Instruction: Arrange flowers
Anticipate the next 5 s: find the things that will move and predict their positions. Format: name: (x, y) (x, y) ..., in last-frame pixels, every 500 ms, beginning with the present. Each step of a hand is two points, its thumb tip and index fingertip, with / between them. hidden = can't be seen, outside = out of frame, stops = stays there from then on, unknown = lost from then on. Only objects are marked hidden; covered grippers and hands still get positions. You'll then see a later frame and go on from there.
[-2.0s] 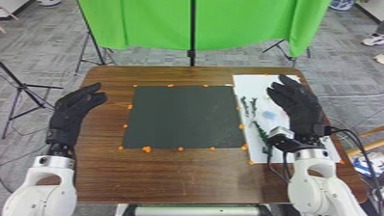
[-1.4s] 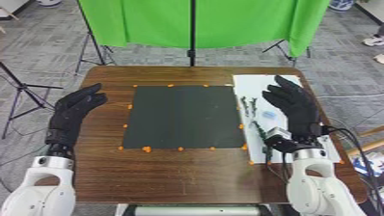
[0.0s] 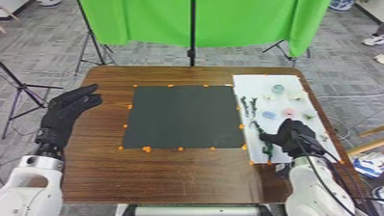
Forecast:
green leafy sprig: (264, 140) (262, 141) (260, 141) (260, 142) (268, 141) (263, 133) (221, 119) (183, 122) (165, 126) (157, 127) (157, 133)
left hand: (100, 98)/(97, 86) (100, 98)/(97, 87) (100, 99)/(98, 87) (100, 99)/(98, 88) (100, 99)/(98, 88) (92, 99)/(90, 88) (71, 99)/(70, 89) (67, 105)/(67, 95) (73, 107)/(73, 97) (80, 107)/(79, 97) (86, 106)/(85, 95)
right hand: (260, 137)/(279, 130) (259, 140)/(272, 132) (257, 144)/(266, 135) (259, 145)/(264, 137) (267, 141)/(270, 135) (258, 130)/(263, 124) (217, 116)/(222, 111) (179, 121)/(185, 115) (161, 126)/(166, 121) (152, 127)/(157, 122) (154, 124)/(158, 122)

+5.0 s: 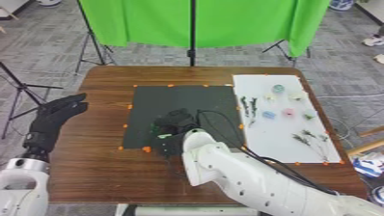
green leafy sprig: (157, 133) (156, 132) (150, 133) stops
left hand: (86, 106)/(85, 95) (89, 104)/(89, 94) (90, 104)/(90, 94) (89, 105)/(89, 94) (88, 105)/(87, 94) (87, 105)/(86, 94) (88, 105)/(87, 95) (88, 106)/(87, 95) (77, 109)/(76, 99) (59, 115)/(56, 104) (51, 120)/(47, 109)
right hand: (154, 124)/(158, 122) (156, 126)/(161, 122) (156, 127)/(159, 122) (148, 134)/(151, 128) (136, 144)/(141, 139) (127, 151)/(133, 147) (132, 146)/(137, 141) (137, 140)/(141, 136) (185, 132)/(192, 127) (260, 121)/(275, 116) (306, 128)/(325, 122)

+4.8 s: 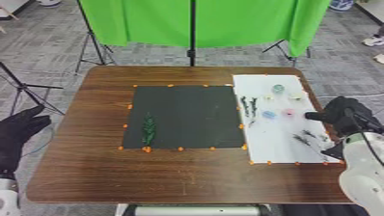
branching olive-green sprig: (313, 143) (313, 143) (316, 143) (271, 127) (224, 114) (183, 120) (181, 123) (180, 127) (178, 129) stops
left hand: (49, 118)/(44, 107) (55, 123)/(51, 112) (62, 124)/(59, 113) (63, 124)/(61, 113) (64, 125)/(62, 114) (63, 125)/(62, 114) (65, 126)/(64, 115) stops
right hand: (305, 115)/(325, 110) (308, 148)/(325, 140) (317, 141)/(325, 136) (269, 123)/(276, 118) (221, 110)/(226, 105) (179, 115)/(183, 110) (177, 118)/(182, 113) (176, 121)/(182, 116) (174, 123)/(182, 116) (176, 127)/(185, 119) (179, 138)/(187, 128)

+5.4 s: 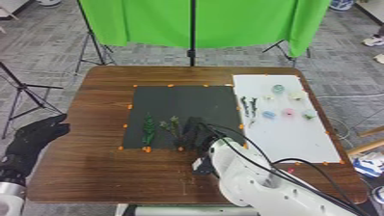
dark forked sprig: (249, 110) (249, 110) (249, 110) (249, 110) (249, 110) (249, 110) (249, 110) (249, 109) (248, 108) (236, 113) (217, 120)
right hand: (175, 143)/(184, 133) (199, 121)/(211, 111) (232, 97)/(248, 88) (236, 103)/(251, 94) (238, 106)/(252, 98) (238, 106)/(252, 99) (240, 108)/(252, 101) (241, 108)/(251, 101) (242, 107)/(248, 101) (231, 110)/(236, 105) (213, 116)/(218, 112)

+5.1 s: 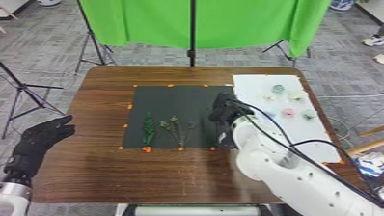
dark forked sprig: (214, 122) (208, 129) (207, 130) (207, 130) (207, 130) (207, 130) (207, 130) (207, 130) (207, 130) hidden (207, 130)
blue flower: (269, 115) (269, 115) (269, 115) hidden hidden (269, 115) hidden hidden (155, 89) hidden hidden
left hand: (73, 127)/(72, 117) (74, 127)/(73, 117) (75, 126)/(74, 116) (75, 126)/(74, 116) (75, 127)/(74, 116) (76, 127)/(75, 117) (77, 127)/(76, 117) (76, 127)/(75, 117) (75, 124)/(72, 113) (80, 119)/(75, 108) (86, 116)/(82, 105)
right hand: (209, 118)/(214, 113) (204, 125)/(210, 118) (202, 126)/(209, 119) (215, 111)/(224, 103) (231, 91)/(244, 84) (254, 105)/(266, 99) (263, 115)/(270, 111) (252, 94)/(257, 90) (190, 85)/(193, 81) (133, 105)/(133, 100) (125, 123)/(122, 117)

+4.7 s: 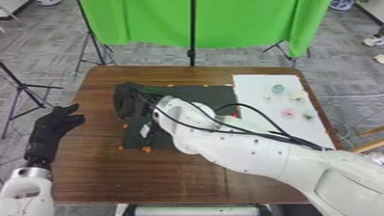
pink flower: (289, 112) (289, 112) (289, 112) (289, 112) (289, 112) (289, 112) (289, 112) (289, 112) (289, 112) hidden (248, 39)
left hand: (83, 117)/(78, 106) (88, 115)/(85, 104) (88, 115)/(85, 103) (87, 116)/(84, 104) (84, 118)/(80, 106) (80, 121)/(76, 109) (79, 122)/(76, 111) (80, 123)/(77, 112) stops
right hand: (119, 116)/(118, 110) (129, 127)/(125, 122) (131, 129)/(126, 123) (132, 123)/(127, 115) (149, 102)/(149, 93) (230, 48)/(243, 40) (270, 80)/(284, 74) (278, 104)/(292, 97) (280, 114)/(290, 109) (277, 106)/(282, 102) (250, 41)/(248, 34)

